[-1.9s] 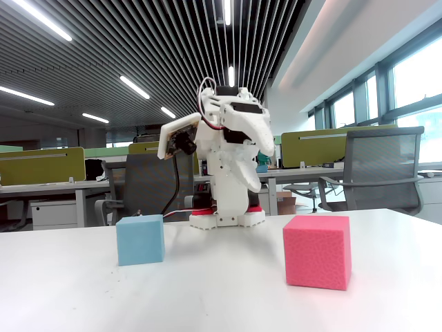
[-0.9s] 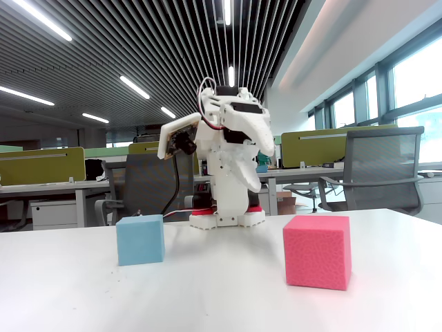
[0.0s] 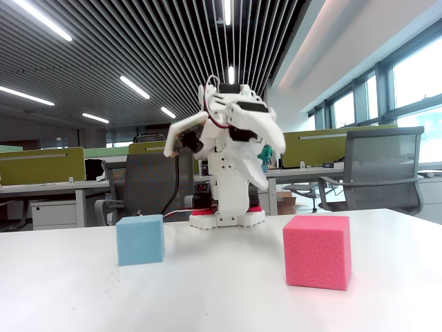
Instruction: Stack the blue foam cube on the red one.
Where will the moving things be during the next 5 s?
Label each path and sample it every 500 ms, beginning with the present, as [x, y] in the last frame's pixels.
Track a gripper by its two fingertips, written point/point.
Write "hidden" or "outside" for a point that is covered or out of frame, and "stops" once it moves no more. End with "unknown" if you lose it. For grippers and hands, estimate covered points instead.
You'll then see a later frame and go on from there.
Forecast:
blue foam cube: [140, 240] [140, 240] [140, 240] [140, 240] [140, 240] [140, 240] [140, 241] [139, 223] [174, 150] [237, 106] [287, 127]
white robot gripper: [282, 152]/[266, 190] [220, 154]/[214, 169] [157, 155]/[162, 149] [152, 186]/[159, 179] [146, 216]/[155, 210] [141, 225]/[151, 217] [137, 233]/[147, 225] [135, 218]/[144, 211] [171, 136]/[176, 140] [242, 86]/[228, 98] [298, 111]/[267, 118]

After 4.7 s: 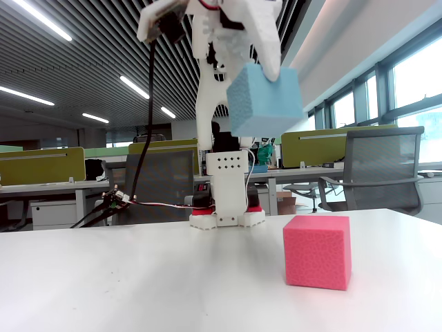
blue foam cube: [264, 101] [302, 145] [316, 191] [317, 196] stops
white robot gripper: [273, 80]/[249, 93] [314, 131]/[280, 135] [331, 181]/[294, 176] [334, 187]/[296, 183] [295, 150]/[271, 154] [256, 112]/[246, 126] [229, 113]/[228, 126] [219, 172]/[220, 171] [244, 171]/[239, 189] [251, 165]/[244, 194] [253, 160]/[246, 193]

